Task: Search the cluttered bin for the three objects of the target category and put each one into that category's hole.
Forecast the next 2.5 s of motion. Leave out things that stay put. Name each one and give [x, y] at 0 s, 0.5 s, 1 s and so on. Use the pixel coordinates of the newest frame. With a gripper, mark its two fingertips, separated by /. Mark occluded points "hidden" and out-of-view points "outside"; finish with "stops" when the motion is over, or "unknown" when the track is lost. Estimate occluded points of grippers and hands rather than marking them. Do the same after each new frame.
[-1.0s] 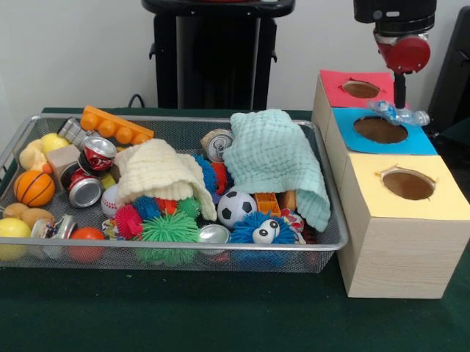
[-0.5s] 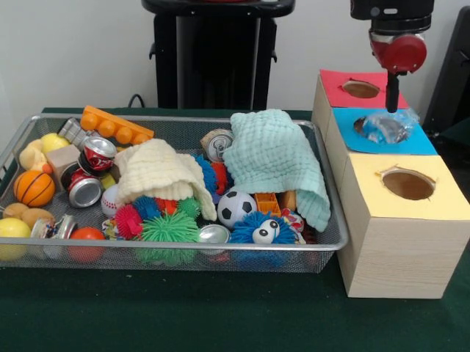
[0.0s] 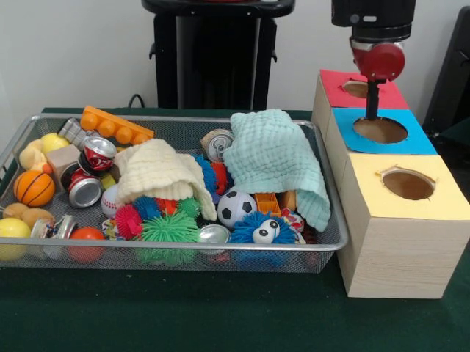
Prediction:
gripper: [373, 117]/[373, 117] [363, 125]/[363, 125] [350, 82]/[350, 82] [336, 37]/[336, 37] [341, 39]/[341, 39] [352, 35]/[352, 35]

